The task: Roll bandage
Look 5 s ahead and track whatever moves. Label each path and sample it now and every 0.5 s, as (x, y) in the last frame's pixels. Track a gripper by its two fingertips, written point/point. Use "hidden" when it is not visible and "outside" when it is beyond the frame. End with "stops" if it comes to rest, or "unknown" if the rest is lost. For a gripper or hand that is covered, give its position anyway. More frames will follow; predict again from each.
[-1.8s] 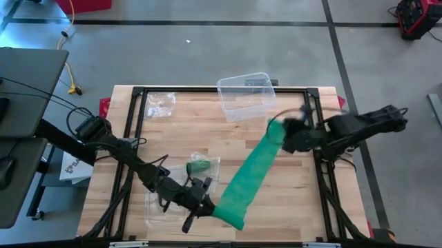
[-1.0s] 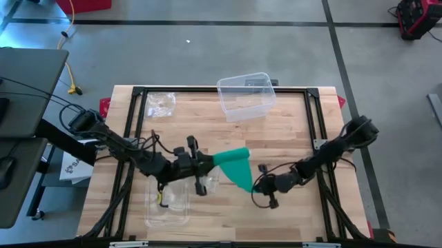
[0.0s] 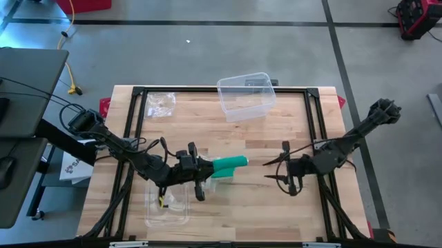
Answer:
green bandage: (227, 166) (227, 168) (228, 171) (229, 172) (228, 172) (227, 172) (227, 172) (230, 173) (233, 172) (236, 172) (239, 175)
robot's left gripper: (224, 164)/(224, 164) (224, 165)/(224, 165) (227, 168)/(227, 168) (228, 167)/(229, 168) (217, 157)/(219, 167) (215, 161)/(217, 170) (224, 167)/(226, 175) (226, 167)/(228, 175) (226, 169)/(227, 180) (215, 171)/(216, 182) (217, 182)/(218, 191)
robot's right gripper: (264, 175)/(262, 165) (250, 178)/(248, 167) (246, 174)/(245, 164) (246, 172)/(246, 167) (246, 170)/(246, 170) (245, 167)/(245, 166) (248, 180)/(246, 167) (246, 174)/(246, 167) (248, 169)/(248, 169) (250, 167)/(249, 167) (254, 163)/(254, 163)

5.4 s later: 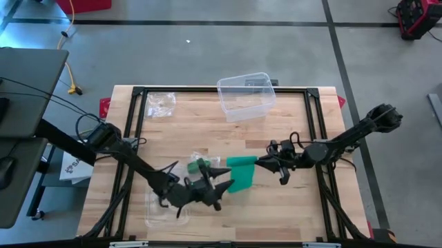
green bandage: (241, 172) (244, 172) (246, 172) (243, 171) (233, 166) (229, 160) (239, 168) (240, 172) (234, 168) (227, 164) (232, 168)
robot's left gripper: (231, 170)/(235, 180) (230, 168)/(235, 178) (240, 168)/(243, 178) (244, 164)/(246, 169) (236, 161)/(237, 161) (221, 151)/(221, 151) (233, 177)/(233, 178) (250, 157)/(250, 157) (224, 151)/(224, 151) (219, 154)/(219, 154) (217, 150)/(217, 151)
robot's right gripper: (254, 161)/(254, 161) (260, 161)/(260, 161) (260, 163)/(260, 163) (258, 164)/(258, 163) (258, 168)/(257, 162) (259, 189)/(257, 181) (270, 198)/(268, 190) (277, 205)/(275, 197) (260, 195)/(257, 188) (247, 179)/(242, 174) (246, 179)/(246, 179)

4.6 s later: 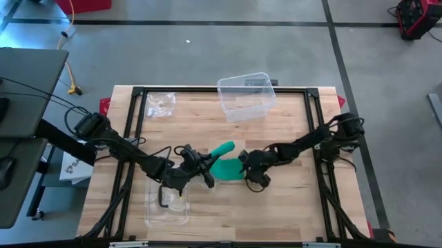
green bandage: (226, 163) (233, 169) (240, 175) (239, 174) (236, 172) (240, 178) (251, 180) (253, 173) (249, 169) (248, 173) (242, 166)
robot's left gripper: (219, 154)/(219, 154) (217, 149)/(217, 149) (209, 139)/(209, 139) (196, 128)/(196, 129) (190, 121)/(190, 121) (204, 139)/(204, 139) (231, 160)/(231, 160) (233, 172)/(233, 173) (232, 176)/(233, 179) (229, 162)/(230, 165) (226, 148)/(226, 149)
robot's right gripper: (244, 177)/(240, 173) (254, 186)/(254, 186) (284, 226)/(284, 226) (290, 244)/(290, 244) outside (290, 240)/(290, 240) (302, 235)/(302, 235) (271, 152)/(271, 152) (268, 157)/(268, 157) (272, 182)/(272, 182) (278, 228)/(278, 228)

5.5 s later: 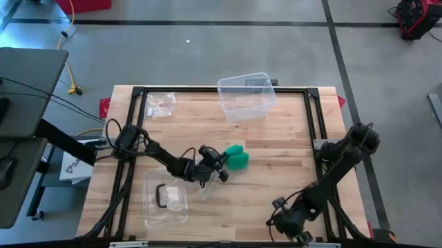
green bandage: (235, 157) (236, 158) (239, 166) (243, 176) (245, 180) (249, 188) (249, 190) (246, 186) (244, 184) stops
robot's right gripper: (287, 234)/(283, 228) (253, 193)/(251, 186) (242, 179)/(241, 176) (267, 223)/(267, 222) (258, 202)/(257, 197) (262, 209)/(262, 209) (270, 227)/(269, 226) (266, 226)/(261, 217) (261, 218)/(257, 209) (260, 206)/(258, 201) (252, 182)/(251, 178)

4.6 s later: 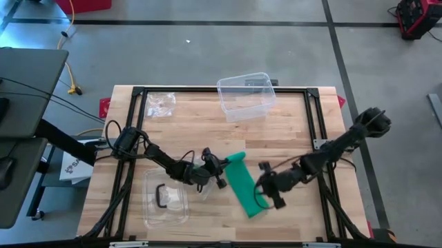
robot's left gripper: (231, 160)/(231, 161) (227, 153)/(230, 161) (220, 151)/(226, 158) (227, 146)/(231, 151) (233, 158)/(233, 158) (231, 154)/(231, 154) (233, 163)/(233, 163) (234, 177)/(234, 178) (236, 178)/(237, 184) (234, 173)/(235, 179) (233, 166)/(233, 167)
robot's right gripper: (255, 195)/(254, 190) (253, 182)/(252, 177) (247, 185)/(247, 181) (247, 189)/(247, 185) (247, 188)/(247, 184) (247, 189)/(247, 184) (248, 189)/(247, 185) (245, 184)/(245, 180) (245, 185)/(245, 181) (246, 188)/(246, 183) (251, 198)/(251, 198)

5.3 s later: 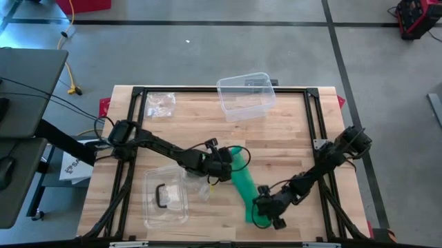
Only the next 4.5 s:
green bandage: (248, 187) (254, 199) (253, 200) (252, 192) (256, 192) (258, 194) (259, 195) (261, 194) (260, 188) (258, 183)
robot's left gripper: (228, 153)/(228, 154) (233, 165)/(233, 165) (231, 167)/(231, 168) (231, 167)/(231, 168) (236, 171)/(237, 172) (243, 177)/(244, 178) (245, 178)/(245, 179) (242, 175)/(242, 181) (247, 168)/(249, 177) (251, 160)/(252, 165)
robot's right gripper: (261, 215)/(261, 214) (274, 228)/(274, 228) (266, 216)/(266, 216) (267, 200)/(267, 200) (265, 195)/(263, 186) (251, 182)/(250, 175) (250, 180)/(248, 175) (254, 179)/(254, 178) (261, 165)/(261, 165) (261, 165)/(261, 165)

